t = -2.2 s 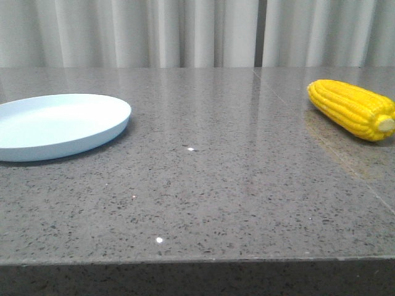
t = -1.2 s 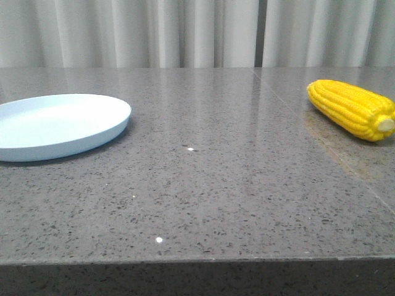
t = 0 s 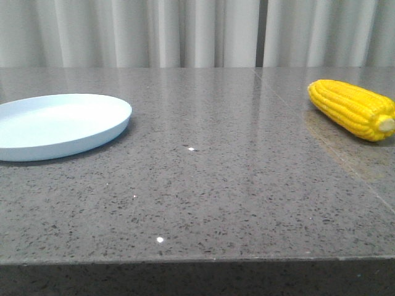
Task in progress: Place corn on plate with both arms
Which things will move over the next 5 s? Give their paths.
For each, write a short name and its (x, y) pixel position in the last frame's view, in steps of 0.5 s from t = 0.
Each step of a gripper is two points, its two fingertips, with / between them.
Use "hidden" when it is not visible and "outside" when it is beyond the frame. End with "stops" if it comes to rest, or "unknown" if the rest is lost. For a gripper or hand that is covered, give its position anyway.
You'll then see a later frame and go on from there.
light blue plate: (49, 126) (49, 126) (49, 126) (49, 126) (49, 126) (57, 127) (122, 113) (166, 111) (168, 126) stops
robot's left gripper: outside outside outside outside outside outside (55, 55)/(56, 55) (95, 95)/(102, 93) (31, 29)/(39, 28) outside outside

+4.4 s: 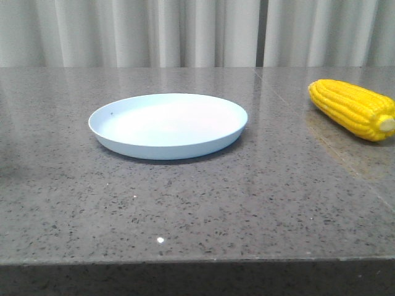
yellow corn cob: (353, 109) (353, 109) (353, 109) (353, 109) (353, 109) (353, 109) (353, 109) (320, 98) (264, 80) (214, 96) (184, 111)
robot's right gripper: outside outside outside outside outside outside (338, 80)/(380, 86) (327, 100)/(357, 104) (257, 70)/(288, 78) (172, 94)/(205, 100) (165, 104)/(200, 112)

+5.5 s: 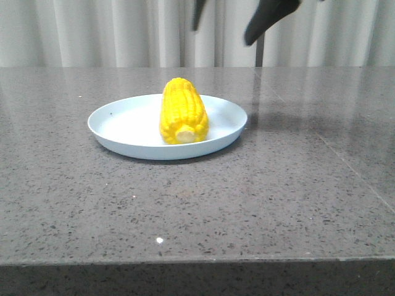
robot's right gripper: (210, 22)/(251, 35) (349, 21)/(349, 21) outside outside outside outside outside outside outside outside outside

